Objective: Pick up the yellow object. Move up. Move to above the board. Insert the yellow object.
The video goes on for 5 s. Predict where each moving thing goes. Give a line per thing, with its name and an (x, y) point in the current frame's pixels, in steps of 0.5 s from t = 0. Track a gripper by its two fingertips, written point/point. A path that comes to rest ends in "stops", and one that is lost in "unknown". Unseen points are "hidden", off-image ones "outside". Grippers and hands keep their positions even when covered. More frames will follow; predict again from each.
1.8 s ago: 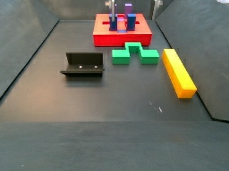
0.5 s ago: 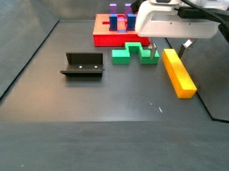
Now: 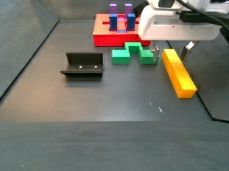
long yellow block: (178, 73) (178, 73) (178, 73) (178, 73) (178, 73) (178, 73) (177, 73) (176, 73) (176, 72) (177, 66) (186, 41)
gripper: (155, 59)/(181, 59) (158, 61)/(184, 61) (159, 65)/(185, 64) (161, 68)/(187, 67) (160, 72)/(185, 70) (159, 73)/(184, 71) (166, 72)/(177, 71) (167, 71)/(178, 71) (168, 70)/(179, 70) (166, 69)/(178, 69) (171, 51)/(184, 51)

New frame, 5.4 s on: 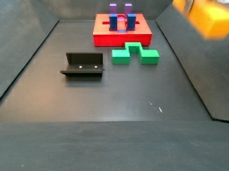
long yellow block: (198, 10) hidden hidden hidden hidden hidden (114, 0) (114, 2) (115, 4) (116, 5) (118, 5)
gripper: (186, 11)/(202, 11) outside outside outside outside outside outside (109, 1)/(118, 1) (110, 4)/(119, 4) (110, 4)/(119, 4) (113, 5)/(122, 5)

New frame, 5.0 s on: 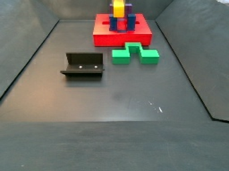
long yellow block: (118, 5) (120, 5) (121, 5) (122, 5) (122, 6) (122, 8) (122, 11) (122, 14) (122, 17) (122, 19) (121, 20)
gripper: (113, 5)/(122, 5) (114, 5)/(123, 5) (116, 6)/(124, 6) (116, 7)/(125, 7) (116, 8)/(125, 7) (116, 10)/(125, 10) (116, 13)/(125, 12) (117, 14)/(125, 14) (117, 17)/(125, 17) (117, 20)/(125, 19) (116, 21)/(124, 20)

